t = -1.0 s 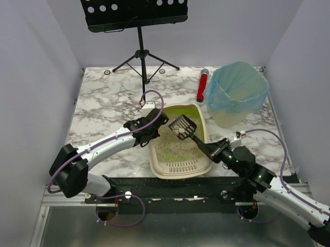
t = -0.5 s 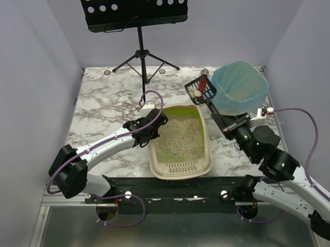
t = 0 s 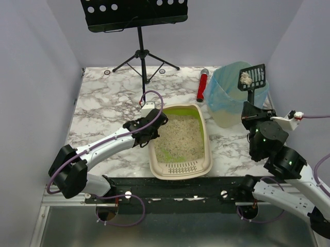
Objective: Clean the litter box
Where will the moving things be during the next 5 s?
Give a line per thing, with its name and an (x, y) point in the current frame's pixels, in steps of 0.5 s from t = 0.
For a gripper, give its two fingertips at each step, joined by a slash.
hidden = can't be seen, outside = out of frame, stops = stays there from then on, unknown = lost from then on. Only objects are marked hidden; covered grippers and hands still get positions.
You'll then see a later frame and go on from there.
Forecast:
black slotted litter scoop: (252, 85) (242, 82) (243, 81) (232, 86) (221, 90) (213, 99) (211, 115) (208, 131) (200, 134) (187, 132) (182, 129)
beige and green litter box: (180, 141) (180, 141) (180, 141) (181, 142) (182, 143) (184, 142) (187, 139) (190, 137) stops
robot's left gripper: (152, 132)/(153, 132) (152, 132)/(153, 132) (152, 132)/(153, 132) (154, 131)/(155, 131) (155, 131)/(157, 131) (157, 130)/(159, 130) (158, 131)/(159, 131) stops
robot's right gripper: (247, 102)/(247, 104) (234, 98)/(236, 99) (235, 97)/(237, 97) (242, 98)/(245, 99) (233, 106)/(234, 106) (213, 117)/(215, 118) (210, 146)/(212, 146) (210, 139)/(212, 140) (202, 136)/(203, 137) (186, 128)/(188, 128) (183, 129)/(185, 129)

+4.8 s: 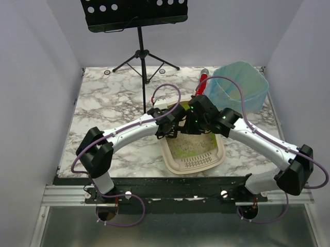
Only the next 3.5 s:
black slotted litter scoop: (179, 131) (187, 126) (188, 135) (191, 138) (198, 126) (191, 132) (188, 135) (188, 135)
robot's left gripper: (161, 132)/(162, 132) (160, 133)/(162, 132) (159, 133)/(161, 132) (159, 132)/(161, 132) (157, 133)/(158, 133) (147, 133)/(164, 130) (141, 123)/(160, 118) (133, 130)/(152, 125)
robot's right gripper: (183, 132)/(184, 132) (200, 124)/(202, 124) (190, 143)/(191, 142) (204, 139)/(206, 139) (204, 128)/(206, 128) (195, 131)/(210, 135) (211, 127)/(229, 133) (218, 135)/(235, 141)

